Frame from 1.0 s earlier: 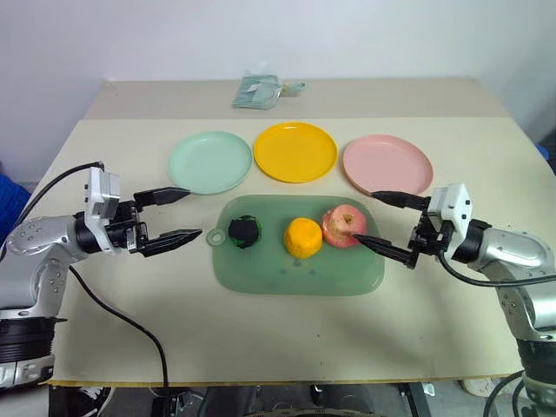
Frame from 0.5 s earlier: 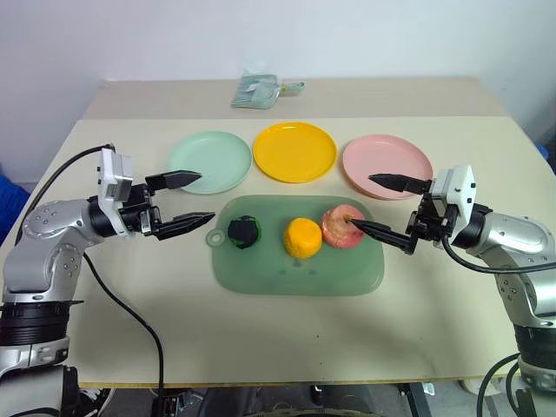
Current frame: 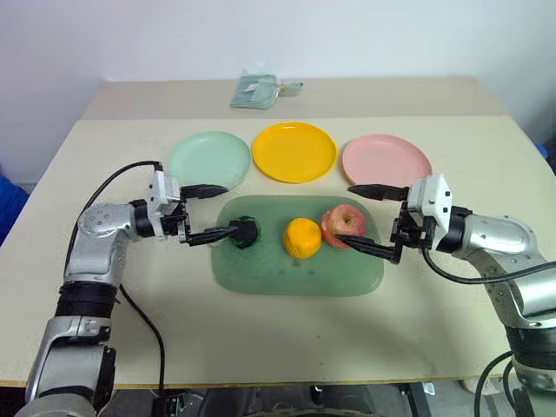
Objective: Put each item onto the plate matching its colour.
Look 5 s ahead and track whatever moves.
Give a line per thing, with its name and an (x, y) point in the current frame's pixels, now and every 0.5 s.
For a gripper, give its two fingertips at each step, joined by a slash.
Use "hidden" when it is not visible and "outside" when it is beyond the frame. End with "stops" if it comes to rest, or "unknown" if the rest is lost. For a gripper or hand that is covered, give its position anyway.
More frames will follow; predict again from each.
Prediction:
black and green sushi roll: (244, 232) (233, 203) (218, 166) (202, 136) (205, 143) (208, 148) (215, 146) (216, 146) (213, 146) stops
yellow-orange round cake: (303, 237) (303, 237) (303, 237) (303, 237) (297, 237) (293, 236) (297, 236) (294, 238) (269, 155) (277, 125) (282, 154)
pinkish red apple: (344, 226) (344, 226) (344, 226) (344, 226) (338, 224) (333, 223) hidden (342, 221) stops
left gripper: (228, 189)/(238, 228) (225, 174)/(240, 203) (211, 149)/(234, 166) (194, 128)/(223, 133) (209, 142)/(229, 163) (218, 172)/(228, 209) (222, 196)/(229, 237) (227, 203)/(233, 247) (224, 181)/(240, 217) (221, 173)/(241, 205) (229, 191)/(239, 231)
right gripper: (347, 189)/(334, 235) (344, 170)/(326, 215) (341, 152)/(318, 194) (329, 134)/(303, 174) (317, 158)/(298, 200) (301, 188)/(290, 233) (294, 209)/(287, 252) (292, 218)/(286, 254) (280, 139)/(260, 170) (295, 111)/(276, 134) (333, 124)/(311, 155)

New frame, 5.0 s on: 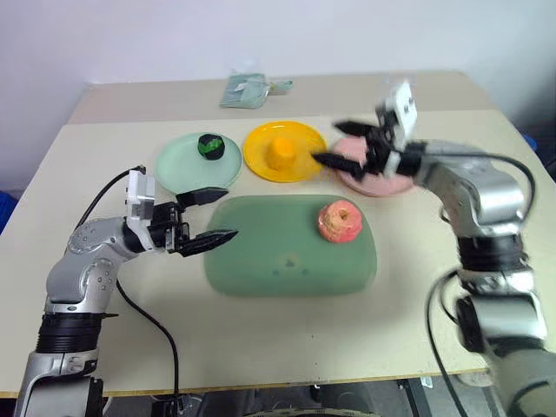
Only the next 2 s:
pinkish red apple: (340, 222) (341, 222) (341, 215) (363, 182) (388, 153)
left gripper: (229, 191)/(239, 231) (245, 204)/(250, 247) (246, 201)/(254, 241) (246, 182)/(259, 220) (244, 164)/(264, 199)
right gripper: (333, 124)/(311, 155) (347, 189)/(332, 225) (347, 195)/(331, 221) (373, 159)/(348, 174) (400, 123)/(368, 128)

